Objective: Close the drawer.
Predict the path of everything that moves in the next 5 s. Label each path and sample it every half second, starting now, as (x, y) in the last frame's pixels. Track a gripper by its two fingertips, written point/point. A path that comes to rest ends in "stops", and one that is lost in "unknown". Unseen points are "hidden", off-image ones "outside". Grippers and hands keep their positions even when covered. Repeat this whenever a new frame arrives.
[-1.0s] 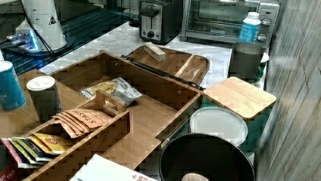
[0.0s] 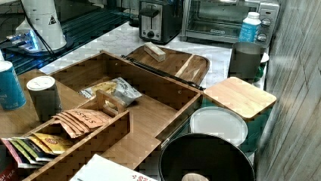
wooden drawer with black handle: (128, 97) (128, 97) (128, 97) (128, 97) (127, 98) (124, 101) (121, 103) (89, 125) (70, 138) stops
black robot gripper: outside outside (180, 55)/(184, 57) (175, 69)/(178, 70) (169, 78)/(172, 79) (162, 79)/(166, 80) (156, 81)/(160, 82) (129, 97)/(133, 99) (112, 108)/(116, 110) stops

